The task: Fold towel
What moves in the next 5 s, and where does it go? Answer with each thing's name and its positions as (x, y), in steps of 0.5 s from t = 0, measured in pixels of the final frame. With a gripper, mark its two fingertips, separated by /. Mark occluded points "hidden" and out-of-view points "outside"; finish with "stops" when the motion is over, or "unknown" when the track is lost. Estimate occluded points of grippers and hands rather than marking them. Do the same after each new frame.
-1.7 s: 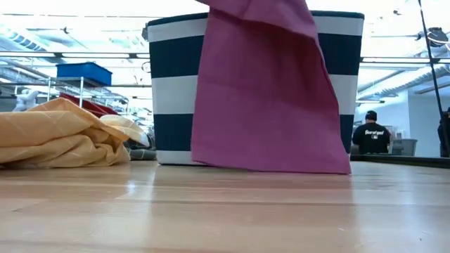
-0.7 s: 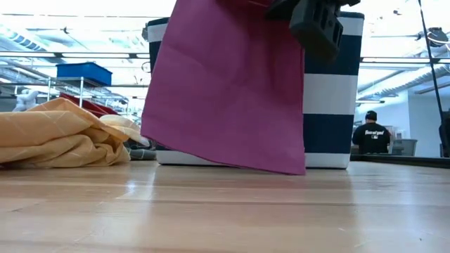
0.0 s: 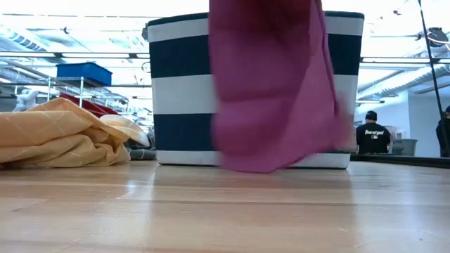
pink towel: (273, 76) (259, 92) (251, 101) (253, 115) (258, 132) (264, 149) (251, 151) (234, 148) (229, 129) (243, 77) (155, 172)
robot's left gripper: outside outside outside outside (268, 46)/(268, 46) (216, 88)/(216, 88) (205, 91)/(205, 91) (189, 97)/(189, 97) (207, 10)/(207, 10) outside outside
robot's right gripper: outside outside outside outside outside (402, 105)/(376, 108) (373, 205)/(350, 192) (350, 188)/(339, 181) (355, 107)/(347, 106) (359, 96)/(351, 95) (358, 95)/(351, 94)

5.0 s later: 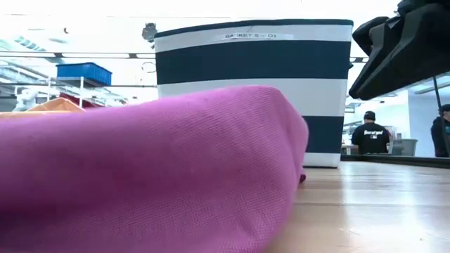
pink towel: (155, 172) (155, 172) (155, 172) (150, 164) (188, 137) (298, 102) (362, 56) (370, 60) (389, 84) (372, 97) (335, 121)
robot's left gripper: outside (183, 9)/outside (186, 27)/(159, 5) (189, 25)/(162, 2) (186, 31)/(160, 10) (194, 51)/(181, 45) (199, 54)/(188, 50) (196, 57)/(184, 53) (199, 57)/(188, 53) (199, 57)/(189, 53) (194, 60)/(184, 56)
robot's right gripper: (358, 95)/(351, 94) (370, 21)/(344, 30) (339, 58)/(274, 66) (250, 144)/(212, 126) (216, 70)/(216, 70) outside outside outside outside (282, 10)/(282, 10) (267, 97)/(253, 98)

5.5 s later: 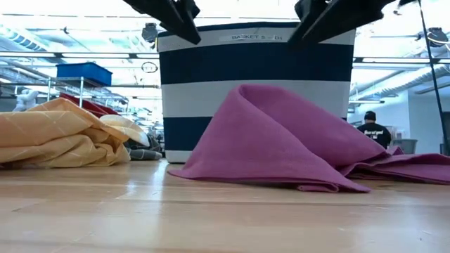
pink towel: (299, 144) (299, 144) (299, 147) (296, 148) (298, 136) (305, 101) (300, 78) (276, 80) (255, 80) (245, 76) (103, 61)
robot's left gripper: (198, 45)/(178, 31) (189, 134)/(161, 132) (201, 176)/(181, 182) (204, 181)/(196, 183) (199, 151)/(198, 151) (208, 8)/(207, 8) outside outside outside outside outside
robot's right gripper: (305, 41)/(289, 47) (344, 150)/(321, 146) (333, 170)/(313, 164) (336, 211)/(320, 201) (338, 120)/(338, 120) outside outside outside outside outside outside

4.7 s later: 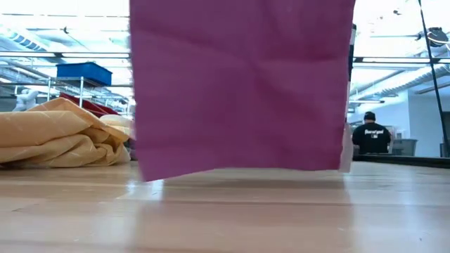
pink towel: (240, 74) (11, 53) (221, 81) (248, 79) (151, 74) (116, 105) (287, 70) (292, 70) (277, 70) (272, 70) (272, 74)
robot's right gripper: outside outside outside outside outside outside outside (342, 43)/(337, 45) (291, 59)/(292, 55) (272, 38)/(275, 37) outside

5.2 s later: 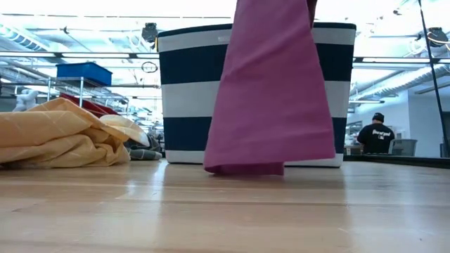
pink towel: (271, 76) (278, 72) (279, 72) (366, 53) (394, 52) (381, 53) (390, 74) (392, 91) (377, 97) (354, 101) (303, 99)
robot's left gripper: outside outside outside outside outside outside outside outside outside (269, 40)/(269, 40) (266, 14)/(266, 14)
robot's right gripper: outside outside outside outside outside outside outside outside outside outside (286, 18)/(286, 18)

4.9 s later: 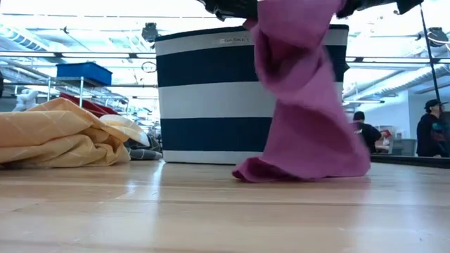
pink towel: (306, 98) (292, 100) (362, 69) (351, 77) (322, 98) (305, 118) (288, 143) (288, 145) (306, 159) (302, 160) (313, 156)
robot's left gripper: (266, 15)/(266, 15) (263, 20)/(263, 19) outside outside (234, 33)/(234, 33) (218, 55)/(218, 55) (210, 67)/(210, 67) (205, 71)/(206, 71) (211, 61)/(208, 55) (241, 60)/(234, 52) (295, 86)/(289, 84)
robot's right gripper: (288, 3)/(288, 3) (279, 31)/(279, 31) outside outside (317, 18)/(301, 34) (319, 49)/(312, 58) (343, 44)/(327, 61) (387, 70)/(350, 90) (425, 160)/(377, 162) (407, 200)/(372, 192) (358, 150)/(357, 150)

